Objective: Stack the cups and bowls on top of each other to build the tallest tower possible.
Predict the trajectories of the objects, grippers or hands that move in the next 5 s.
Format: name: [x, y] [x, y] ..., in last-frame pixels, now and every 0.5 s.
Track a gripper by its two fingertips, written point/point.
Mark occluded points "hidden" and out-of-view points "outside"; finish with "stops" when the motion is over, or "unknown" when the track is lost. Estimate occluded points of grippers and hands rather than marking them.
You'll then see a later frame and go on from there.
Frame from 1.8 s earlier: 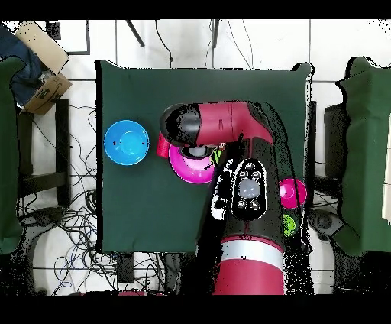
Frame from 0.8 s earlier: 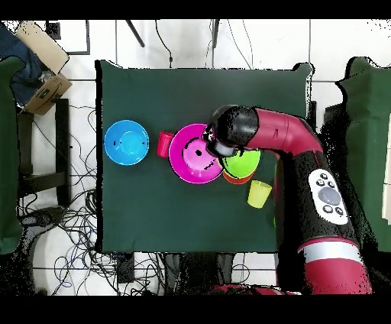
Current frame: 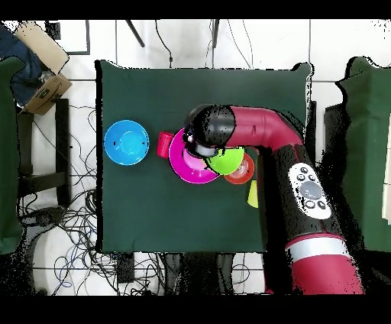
lime green bowl: [223, 153] [210, 149] [201, 148] [202, 144] [206, 139] [209, 137] [211, 137] [217, 138] [218, 139] [217, 138] [212, 140]
gripper: [200, 138]/[200, 138] [184, 135]/[184, 135] [175, 135]/[175, 135] [178, 130]/[178, 130] [183, 123]/[183, 123] [185, 124]/[185, 124] [187, 124]/[187, 124] [195, 124]/[195, 124] stops

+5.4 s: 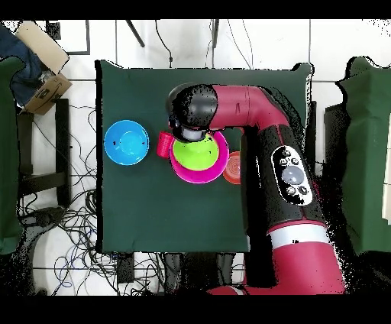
gripper: [185, 123]/[198, 125] [185, 124]/[198, 126] [185, 124]/[198, 126] [184, 124]/[197, 126] [171, 128]/[184, 129] [150, 134]/[163, 134] [141, 137]/[154, 136] [146, 137]/[159, 136] [151, 125]/[163, 126] [153, 125]/[165, 126] [143, 127]/[156, 129]

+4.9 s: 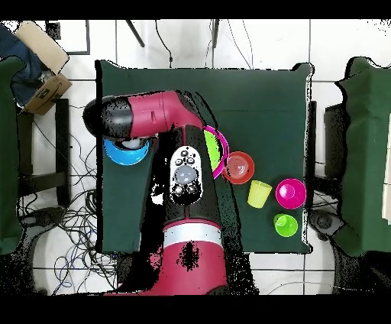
gripper: [146, 128]/[159, 130] [135, 124]/[148, 127] [135, 122]/[148, 125] [142, 129]/[154, 132] [150, 146]/[162, 149] [150, 148]/[162, 151] [148, 139]/[160, 142] [143, 115]/[156, 119] [139, 98]/[153, 102] [140, 93]/[154, 97] [143, 91]/[156, 95]

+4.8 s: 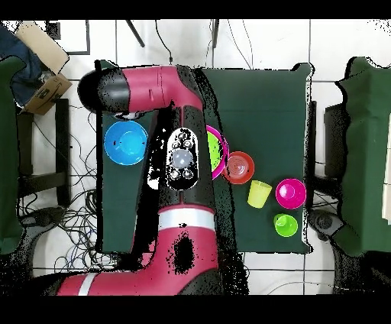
gripper: [142, 91]/[155, 94] [144, 94]/[157, 97] [147, 98]/[160, 99] [147, 96]/[160, 97] [148, 97]/[162, 99] [156, 96]/[170, 98] [157, 97]/[170, 99] [152, 102]/[165, 104] [152, 104]/[165, 106] [155, 105]/[167, 106] [155, 107]/[168, 108]

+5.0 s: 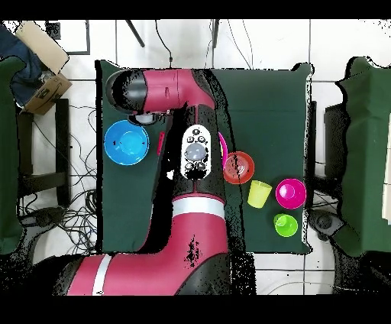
gripper: [155, 107]/[168, 108] [151, 111]/[163, 112] [147, 113]/[160, 113] [146, 114]/[159, 115] [152, 125]/[164, 125] [157, 132]/[168, 133] [157, 135]/[169, 136] [157, 136]/[169, 137] [156, 135]/[168, 136] [151, 121]/[164, 123] [146, 110]/[159, 111]

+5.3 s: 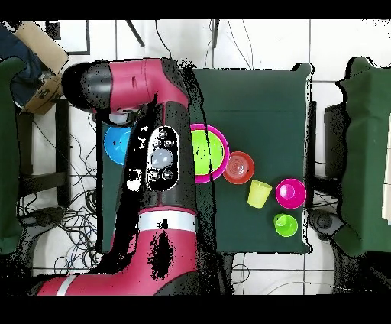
gripper: [139, 111]/[152, 112] [128, 114]/[141, 114] [139, 120]/[152, 121] [149, 130]/[161, 130] [145, 130]/[157, 131] [143, 126]/[155, 127] [145, 119]/[157, 119] [143, 111]/[156, 111] [141, 105]/[154, 105] [150, 105]/[163, 106] [160, 108]/[173, 109]

